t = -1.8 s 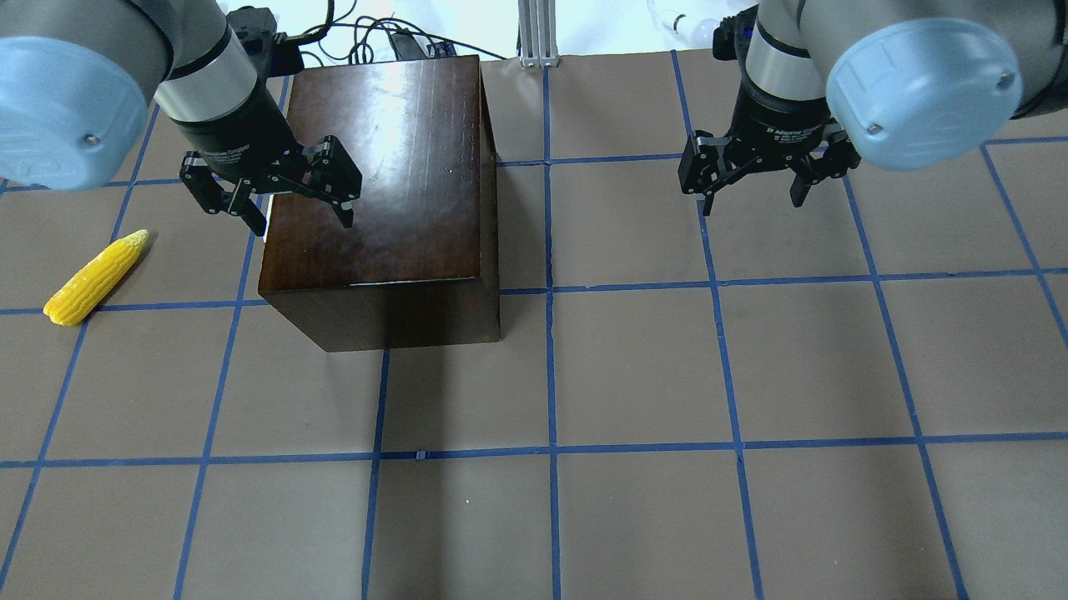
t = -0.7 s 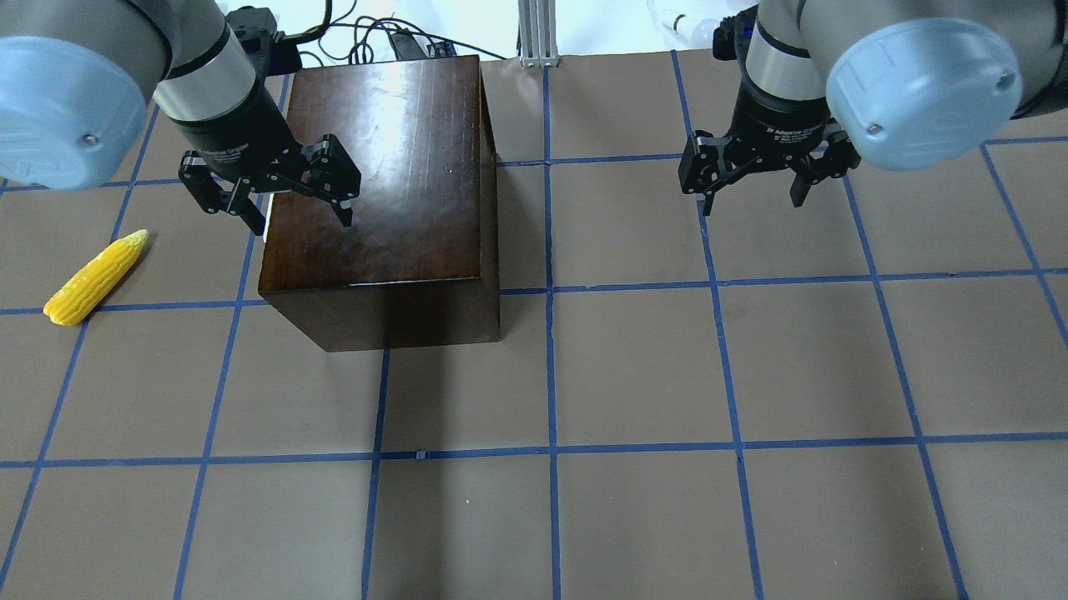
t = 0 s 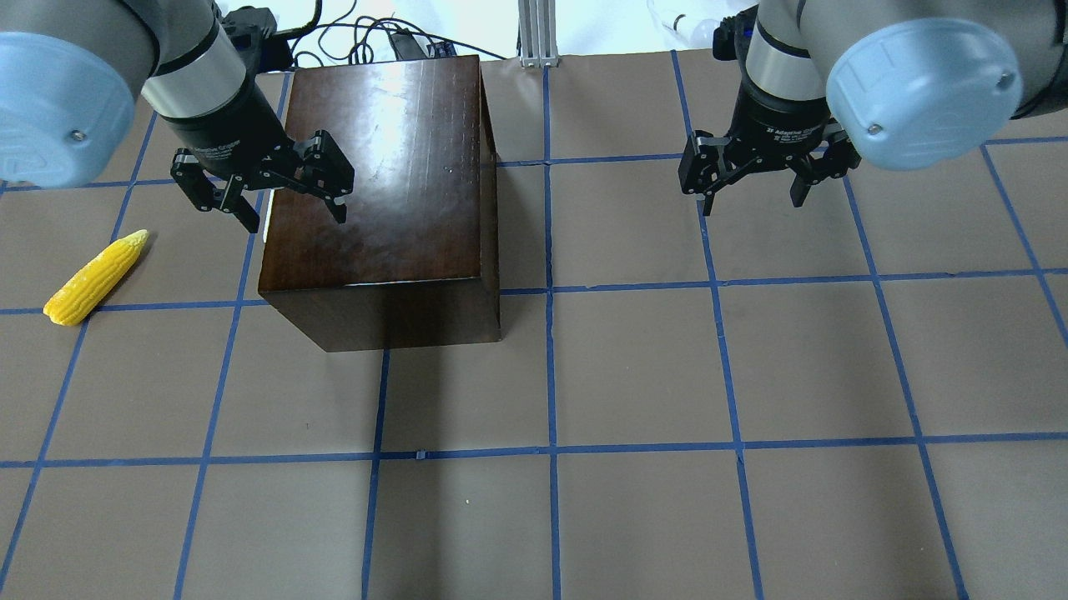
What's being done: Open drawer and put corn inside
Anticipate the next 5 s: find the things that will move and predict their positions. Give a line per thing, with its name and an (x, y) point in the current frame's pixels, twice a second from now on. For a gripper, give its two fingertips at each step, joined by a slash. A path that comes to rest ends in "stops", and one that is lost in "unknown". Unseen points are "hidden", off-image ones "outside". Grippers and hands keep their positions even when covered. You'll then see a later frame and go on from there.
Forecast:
robot's left gripper: (263, 227)/(342, 218) (261, 226)/(340, 216) (215, 204)/(293, 189) (121, 178)/(195, 163) (126, 176)/(186, 165) (168, 180)/(219, 168) (207, 182)/(251, 171) (238, 192)/(279, 182) (250, 200)/(289, 190) stops

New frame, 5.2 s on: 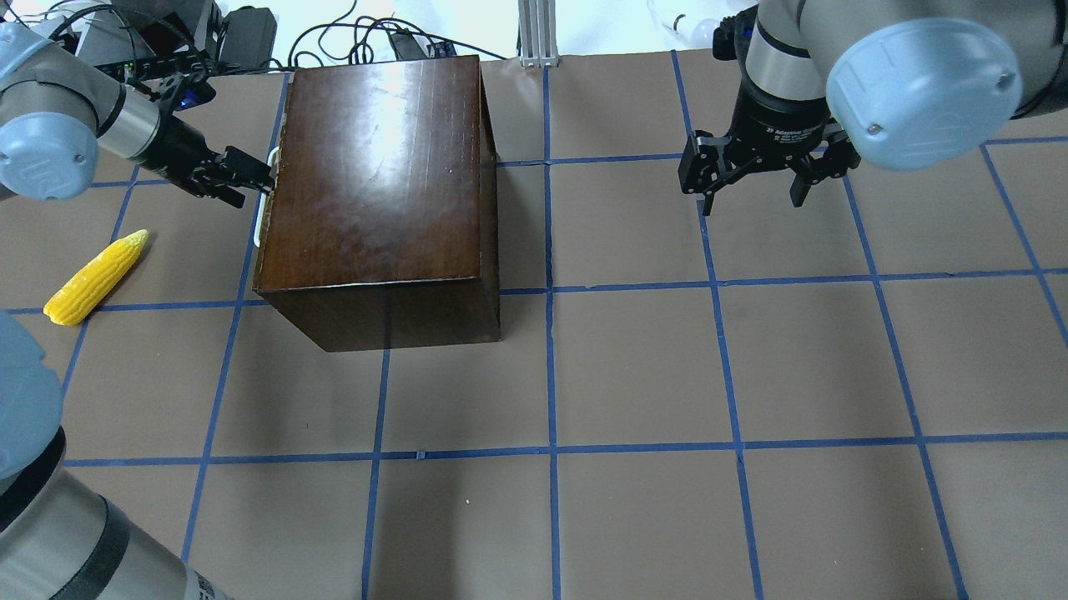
wooden drawer with white handle: (354, 198) (345, 198) (338, 200) (329, 200) (319, 201) (310, 202) (302, 202) (288, 204) (273, 207) stops
robot's left gripper: (246, 203)/(284, 196) (235, 204)/(273, 198) (229, 203)/(267, 197) (220, 203)/(257, 197) (210, 200)/(246, 195) (194, 204)/(230, 200) (186, 203)/(222, 202) (171, 204)/(207, 205) (154, 206)/(191, 209) (106, 192)/(147, 195) (32, 204)/(74, 214)

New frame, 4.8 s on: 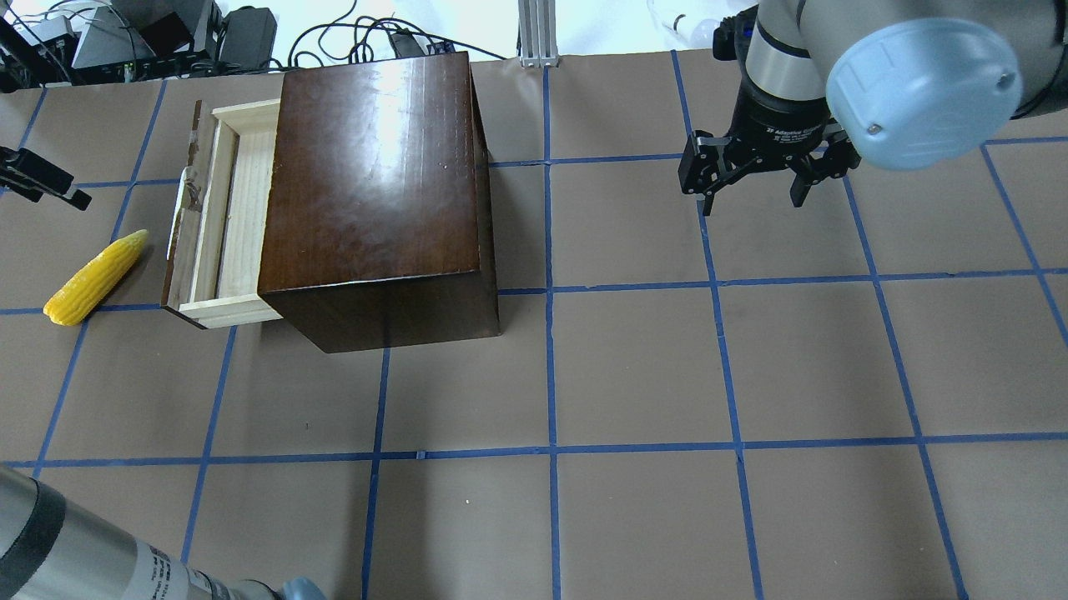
yellow corn cob: (97, 277) (97, 277) (97, 277) (97, 277) (91, 270) (85, 262) (68, 225) (42, 157) (71, 128) (149, 120) (192, 143)
robot's left gripper: (46, 196)/(89, 202) (26, 227)/(66, 245) (53, 264)/(89, 287) (58, 280)/(92, 306) (62, 284)/(94, 309) (67, 288)/(81, 300) (39, 242)/(55, 254) (17, 184)/(34, 190) (52, 154)/(69, 154) (144, 146)/(162, 141) (197, 169)/(213, 165)

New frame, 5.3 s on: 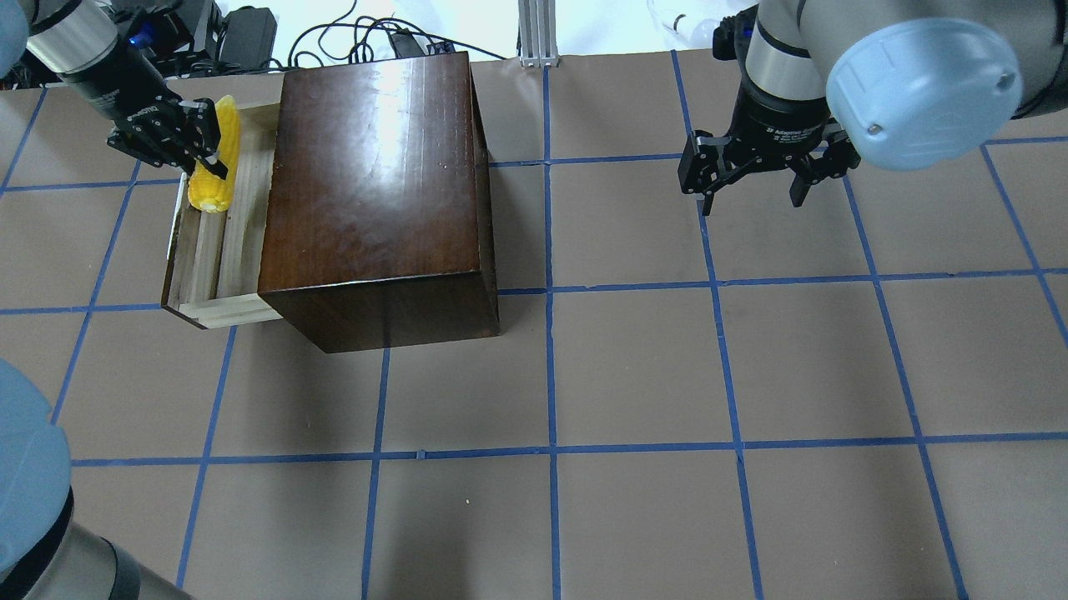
yellow corn cob: (214, 155) (232, 169) (249, 182) stops
robot's left gripper: (214, 185)/(229, 182) (233, 211)/(247, 207) (239, 206)/(258, 201) (210, 194)/(264, 178) (172, 171)/(232, 156) (174, 144)/(244, 131) (232, 138)/(307, 131) (254, 170)/(332, 165) (259, 198)/(338, 191) stops

